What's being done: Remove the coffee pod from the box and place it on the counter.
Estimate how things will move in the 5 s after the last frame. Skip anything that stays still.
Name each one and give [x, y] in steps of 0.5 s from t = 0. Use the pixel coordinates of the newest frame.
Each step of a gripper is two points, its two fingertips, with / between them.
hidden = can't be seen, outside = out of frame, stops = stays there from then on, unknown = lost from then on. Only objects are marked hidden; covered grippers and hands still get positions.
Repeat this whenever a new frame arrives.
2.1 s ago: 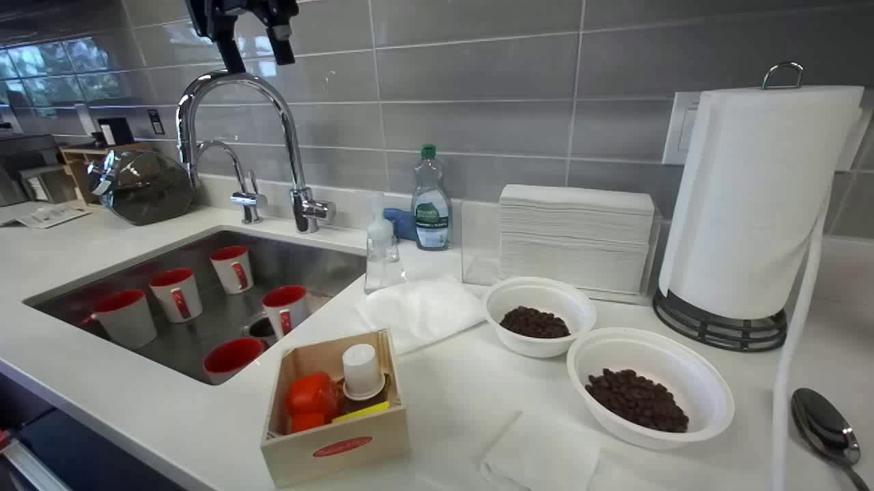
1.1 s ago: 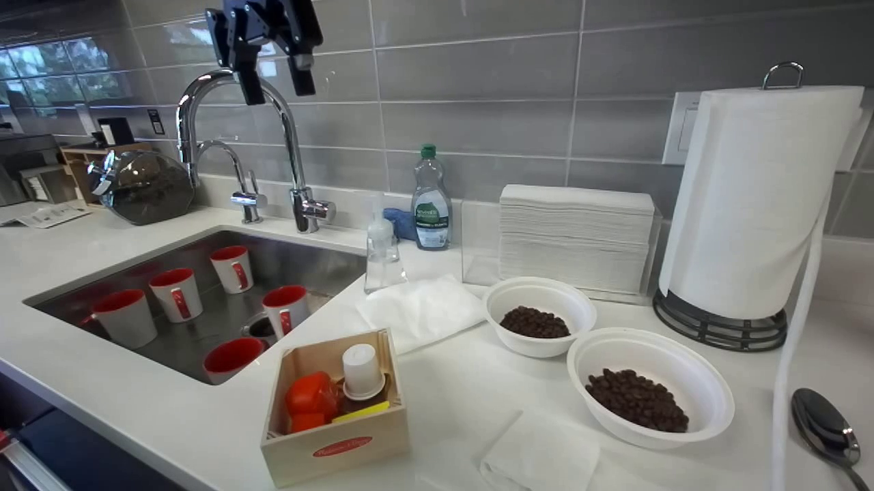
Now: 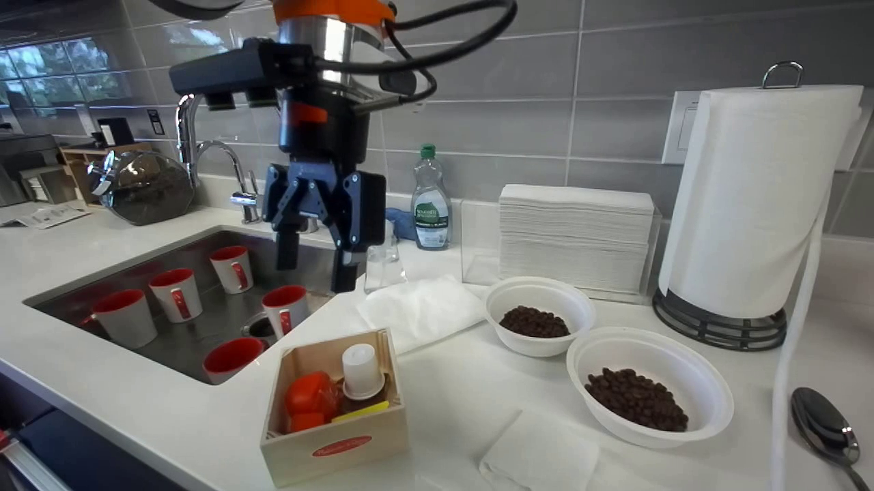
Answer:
gripper: [345, 291]/[289, 271] [375, 318]/[317, 297] [393, 336]/[337, 316] [394, 354]/[341, 335] [386, 367]/[343, 351] [387, 364]/[342, 349] [382, 363]/[345, 352] [380, 362]/[339, 351] [371, 346]/[334, 336] [363, 339]/[327, 329] [359, 353]/[324, 340]

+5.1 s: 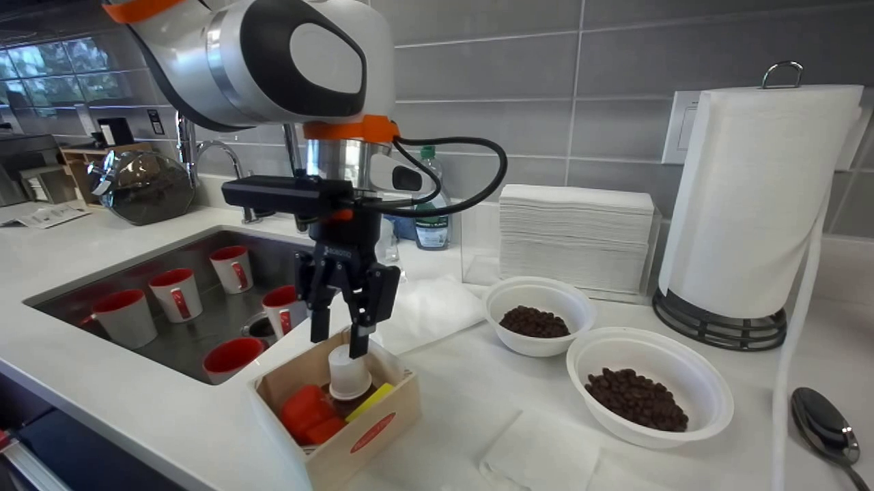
white coffee pod: [348, 371] [348, 371] [354, 373] [356, 370] [346, 337] [363, 308] [414, 310] [450, 343] [472, 372] [489, 386] [489, 386]
gripper: [358, 355]/[324, 343] [356, 372]/[324, 360] [367, 380]/[339, 369] [365, 377]/[346, 370] [356, 347]/[337, 340] [365, 313]/[347, 305] [422, 318]/[405, 307] [457, 355]/[441, 342] [480, 384]/[465, 369] [501, 384]/[463, 347] [489, 319]/[445, 288]

